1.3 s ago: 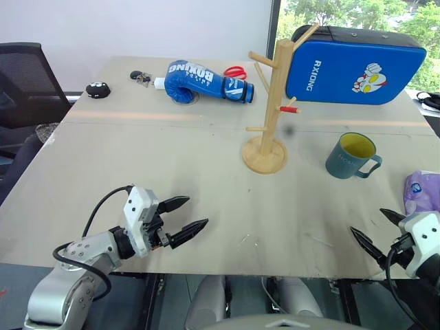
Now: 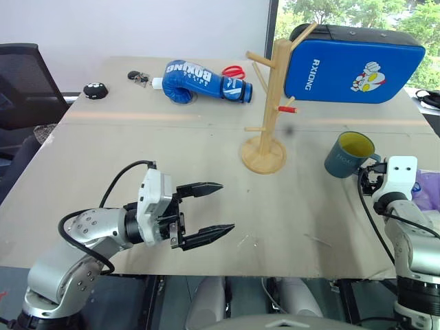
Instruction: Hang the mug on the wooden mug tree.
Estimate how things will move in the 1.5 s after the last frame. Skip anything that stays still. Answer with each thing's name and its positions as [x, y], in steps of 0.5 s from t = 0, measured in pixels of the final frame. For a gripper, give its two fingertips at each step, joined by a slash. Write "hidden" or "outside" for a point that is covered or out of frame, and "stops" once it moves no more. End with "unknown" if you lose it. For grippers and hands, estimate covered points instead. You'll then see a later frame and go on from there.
teal mug with yellow interior: [351, 155] [337, 155] [299, 139] [273, 124]
left gripper: [223, 186]/[234, 225] [216, 172]/[231, 212] [189, 165]/[205, 201] [197, 156]/[218, 192]
right gripper: [384, 164]/[365, 170] [365, 154]/[355, 160] [321, 124]/[317, 130] [296, 107]/[293, 113]

